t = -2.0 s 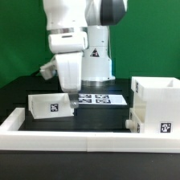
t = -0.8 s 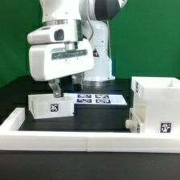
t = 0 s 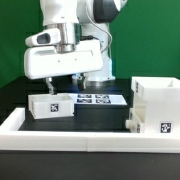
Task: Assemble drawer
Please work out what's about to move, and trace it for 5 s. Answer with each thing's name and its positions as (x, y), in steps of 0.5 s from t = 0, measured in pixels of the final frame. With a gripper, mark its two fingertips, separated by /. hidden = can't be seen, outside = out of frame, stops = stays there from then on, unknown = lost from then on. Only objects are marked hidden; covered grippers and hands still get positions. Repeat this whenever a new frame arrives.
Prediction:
white drawer with knob: (51, 106) (51, 106) (51, 106) (51, 106) (56, 105) (64, 103) (75, 102) (85, 102) (89, 102) (96, 103) (103, 104)
gripper: (55, 94)/(78, 91) (51, 96)/(74, 93) (53, 104)/(75, 101) (55, 107)/(74, 105) (64, 107)/(67, 106) (73, 105)/(74, 105) (90, 100)/(91, 99) (95, 99)/(96, 99) (91, 99)/(91, 99) (90, 100)/(90, 99) (95, 102)/(95, 101)

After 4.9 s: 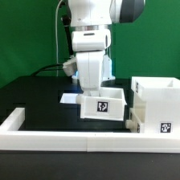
white drawer with knob: (102, 104) (106, 105) (112, 106) (116, 106) (117, 106) (116, 106) (119, 106) (122, 106) (117, 107) (116, 107) (117, 106)
gripper: (96, 101)/(96, 101) (96, 102)/(96, 102) (101, 103)/(101, 103) (103, 102)/(103, 102) (103, 103)/(103, 102) (103, 103)/(103, 102) (106, 103)/(106, 102) (109, 103)/(109, 103) (109, 103)/(108, 103) (103, 104)/(103, 103) (102, 103)/(101, 103)

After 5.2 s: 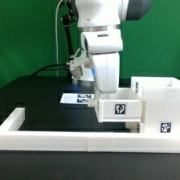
white drawer with knob: (118, 105) (120, 106) (120, 107) (121, 107) (124, 107) (128, 107) stops
gripper: (103, 103)/(102, 102) (106, 103)/(106, 102) (107, 104)/(106, 103) (106, 105)/(105, 104) (111, 105)/(110, 104) (116, 105)/(115, 104) (117, 107)/(114, 102) (118, 93)/(113, 87) (98, 93)/(95, 85) (95, 98)/(92, 90) (93, 110)/(89, 100)

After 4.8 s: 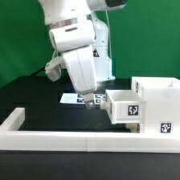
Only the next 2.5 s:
white drawer with knob: (129, 107) (129, 107) (144, 107) (151, 107) (153, 107) (154, 107)
gripper: (90, 106)/(87, 97) (104, 113)/(100, 102) (124, 113)/(119, 101) (127, 113)/(122, 101) (135, 114)/(128, 102) (108, 114)/(104, 102)

